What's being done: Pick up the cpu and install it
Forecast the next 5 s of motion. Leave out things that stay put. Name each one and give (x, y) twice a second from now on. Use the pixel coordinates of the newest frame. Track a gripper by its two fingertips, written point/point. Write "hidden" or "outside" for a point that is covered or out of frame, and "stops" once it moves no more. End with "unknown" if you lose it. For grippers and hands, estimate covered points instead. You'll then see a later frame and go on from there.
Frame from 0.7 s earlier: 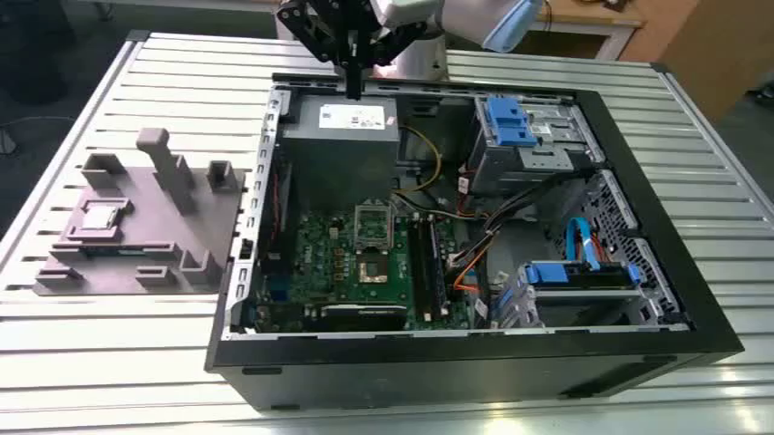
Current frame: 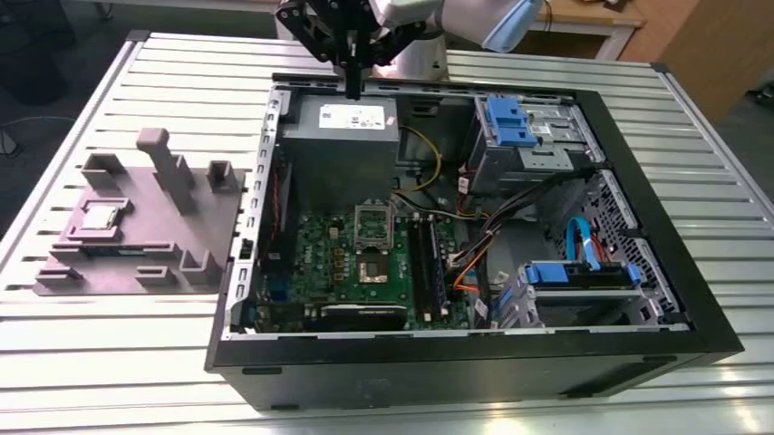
gripper: (355, 98)/(355, 98) (355, 98)/(355, 98) (353, 98)/(353, 98) (352, 98)/(352, 98) (351, 98)/(351, 98) (349, 98)/(349, 98) (341, 98)/(340, 98) (327, 99)/(327, 99) (315, 100)/(315, 100) (310, 100)/(310, 100) (309, 100)/(309, 100)

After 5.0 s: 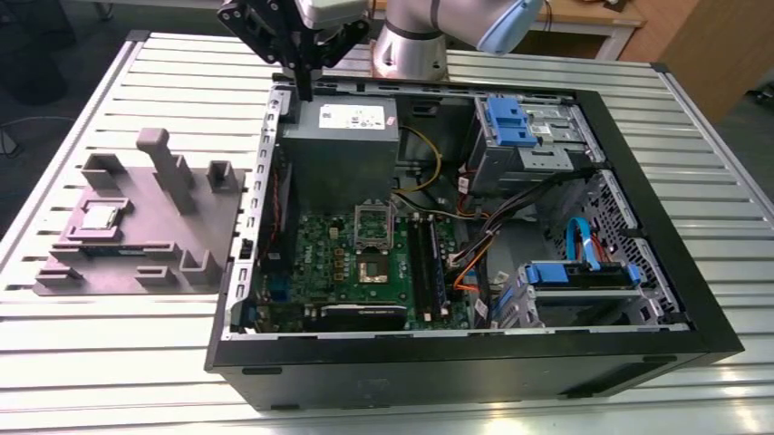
gripper: (309, 100)/(309, 100) (308, 100)/(308, 100) (307, 100)/(306, 100) (304, 100)/(303, 100) (302, 100)/(302, 100) (301, 100)/(301, 100) (299, 100)/(299, 100) (296, 100)/(296, 100) (291, 100)/(291, 100) (285, 100)/(284, 100) (283, 100)/(283, 100)

